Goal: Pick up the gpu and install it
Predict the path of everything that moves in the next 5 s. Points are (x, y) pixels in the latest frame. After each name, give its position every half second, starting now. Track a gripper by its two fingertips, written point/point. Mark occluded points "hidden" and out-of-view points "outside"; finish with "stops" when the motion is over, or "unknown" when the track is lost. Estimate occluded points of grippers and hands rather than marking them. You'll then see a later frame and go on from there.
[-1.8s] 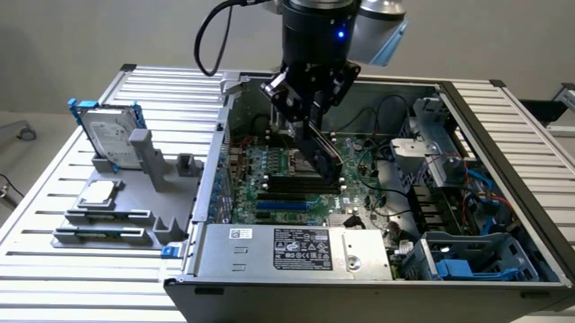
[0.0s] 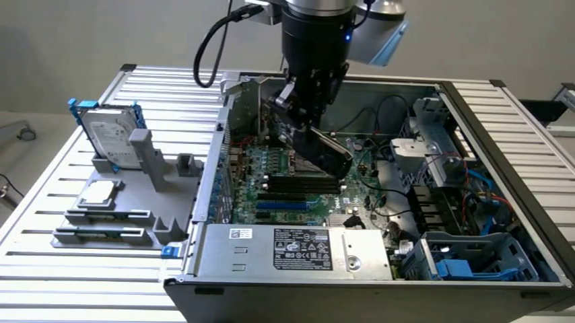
graphics card with black cooler: (306, 146) (305, 146) (304, 146) (302, 146) (301, 147) (300, 147) (299, 148) (298, 149) (296, 152) (295, 155) (293, 159)
gripper: (309, 132)/(303, 138) (308, 133)/(303, 140) (308, 135)/(303, 141) (307, 136)/(303, 143) (306, 137)/(303, 144) (305, 138)/(303, 145) (304, 139)/(303, 147) (303, 141)/(303, 149) (302, 145)/(302, 153) (299, 149)/(299, 157) (296, 153)/(296, 160)

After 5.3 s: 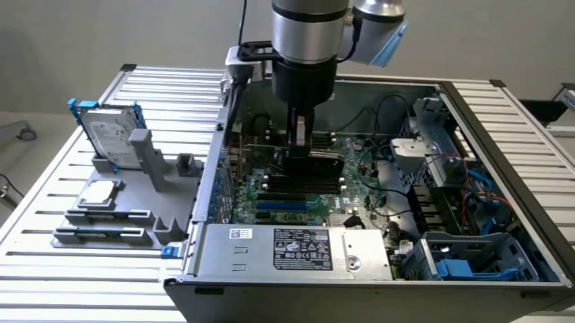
graphics card with black cooler: (292, 161) (291, 164) (291, 169) (291, 173) (290, 176) (289, 178) (288, 179) (285, 182) (284, 183) stops
gripper: (296, 154)/(296, 162) (295, 158)/(296, 165) (295, 161)/(295, 169) (295, 165)/(295, 173) (293, 168)/(294, 176) (292, 169)/(292, 176) (291, 171)/(291, 179) (289, 174)/(289, 182) (288, 176)/(288, 184) stops

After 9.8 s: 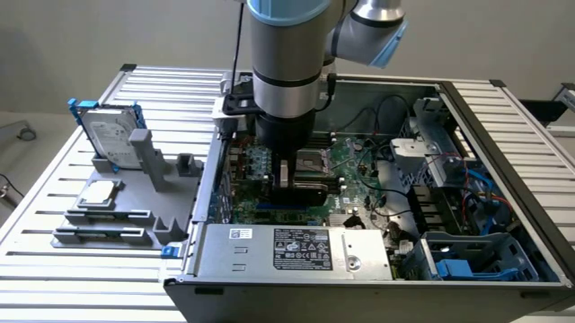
gripper: (282, 186)/(282, 194) (281, 186)/(282, 194) (281, 186)/(282, 194) (281, 187)/(281, 195) (281, 187)/(281, 194) (281, 187)/(281, 195) (281, 187)/(281, 195) (281, 186)/(281, 196) (281, 180)/(281, 195) (281, 174)/(282, 189) (281, 169)/(282, 180)

